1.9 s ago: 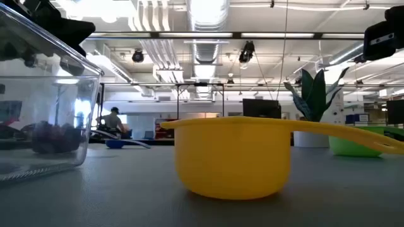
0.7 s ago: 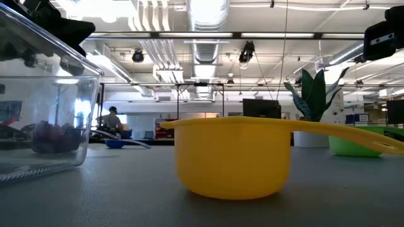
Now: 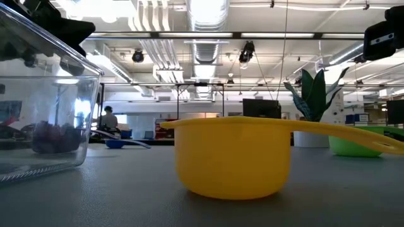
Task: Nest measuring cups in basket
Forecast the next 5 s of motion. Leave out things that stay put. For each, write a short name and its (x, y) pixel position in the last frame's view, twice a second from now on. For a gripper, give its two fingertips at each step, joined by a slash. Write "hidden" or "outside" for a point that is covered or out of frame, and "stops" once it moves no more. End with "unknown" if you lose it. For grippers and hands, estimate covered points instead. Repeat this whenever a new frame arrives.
robot's right gripper: (395, 26)/(394, 26) (395, 26)/(394, 26) (395, 26)/(394, 26) (395, 26)/(394, 26) (395, 26)/(394, 26) (395, 26)/(394, 26) (395, 19)/(394, 19) outside outside (388, 5)/(369, 14) (363, 43)/(345, 51)

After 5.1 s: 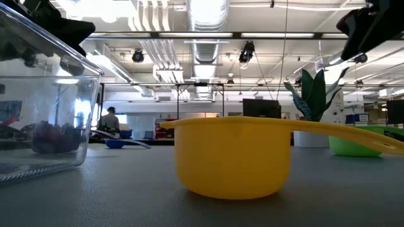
green measuring cup: (360, 141) (360, 141) (360, 141) (358, 140) (355, 139) (347, 134) (332, 125) (281, 86) (246, 84) (229, 102) (231, 126)
robot's right gripper: (363, 52)/(346, 59) (403, 85)/(383, 88) outside/(378, 110) (398, 126)/(374, 122) (399, 148)/(370, 142) (371, 124)/(361, 124) (363, 124)/(363, 124) (295, 86)/(295, 86) (254, 85)/(254, 85) (253, 93)/(252, 92) (258, 102)/(255, 91)

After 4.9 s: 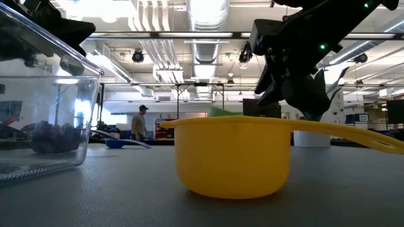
purple measuring cup: (60, 137) (60, 137) (60, 137) (60, 137) (60, 137) (60, 137) (60, 137) (58, 138) (54, 138) (51, 139) (49, 140)
robot's left gripper: (93, 28)/(93, 28) (93, 28)/(93, 28) (93, 28)/(93, 28) (93, 28)/(93, 28) outside (115, 51)/(114, 49) (110, 99)/(102, 101) (97, 127)/(84, 135) (98, 130)/(86, 138) (93, 139)/(87, 143) (99, 134)/(99, 134)
robot's right gripper: (259, 104)/(257, 94) (266, 71)/(262, 66) (292, 25)/(286, 35) (299, 23)/(289, 34) outside/(303, 7) outside/(300, 10) outside/(300, 11) outside/(300, 14) stops

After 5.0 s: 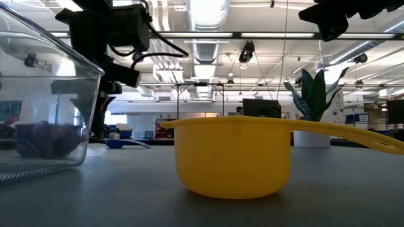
purple measuring cup: (49, 140) (48, 140) (48, 140) (49, 138) (130, 94) (205, 90) (225, 112) hidden hidden hidden hidden
robot's left gripper: (99, 134)/(99, 134) (88, 101)/(84, 101) (51, 129)/(49, 126) (50, 150)/(47, 152) (148, 84)/(148, 84) (220, 91)/(220, 91) (230, 113)/(229, 114) (221, 92)/(217, 93) (211, 54)/(213, 52) (190, 85)/(192, 83) (191, 95)/(194, 93)
robot's right gripper: outside/(300, 15) (312, 2)/(300, 17) (312, 2)/(300, 17) (312, 2)/(300, 17) (312, 3)/(300, 17) (304, 19)/(299, 29) (306, 22)/(300, 31) (307, 22)/(301, 32) (312, 26)/(305, 37) (300, 15)/(295, 26) (298, 30)/(293, 38)

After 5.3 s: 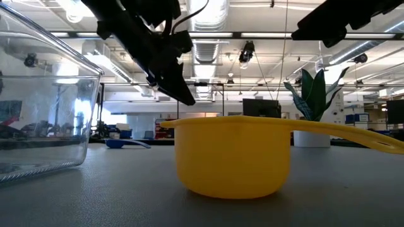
robot's left gripper: (191, 105)/(194, 104) (190, 126)/(195, 126) (203, 135)/(207, 136) (207, 130)/(211, 132) (211, 130)/(215, 130) (211, 129)/(215, 130) (220, 124)/(224, 124) (196, 115)/(200, 115) (193, 144)/(197, 146) (220, 147)/(224, 149) (242, 135)/(246, 135)
robot's right gripper: (297, 28)/(292, 37) (287, 47)/(284, 49) (278, 49)/(277, 50) (282, 100)/(281, 100) (271, 139)/(270, 139) (269, 138)/(268, 138) (263, 138)/(263, 138) (265, 140)/(264, 139) (263, 139)/(262, 139) stops

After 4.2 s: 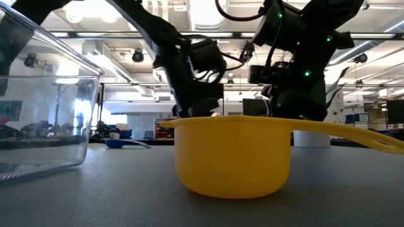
yellow measuring cup: (250, 153) (250, 153) (250, 153) (250, 153) (250, 153) (250, 153) (249, 153) (247, 153) (246, 153) (249, 152) (258, 91)
robot's left gripper: (205, 143)/(210, 145) (234, 141)/(239, 142) (244, 137)/(247, 138) (218, 84)/(221, 82) (198, 45)/(200, 38) outside outside outside outside outside outside
robot's right gripper: (262, 141)/(262, 141) (261, 141)/(261, 141) (262, 142)/(262, 141) (298, 101)/(298, 101) (346, 39)/(345, 40) (314, 40)/(309, 42) (340, 111)/(303, 113) (341, 120)/(290, 127) (354, 158)/(297, 155) (327, 155)/(305, 151) (318, 104)/(303, 101)

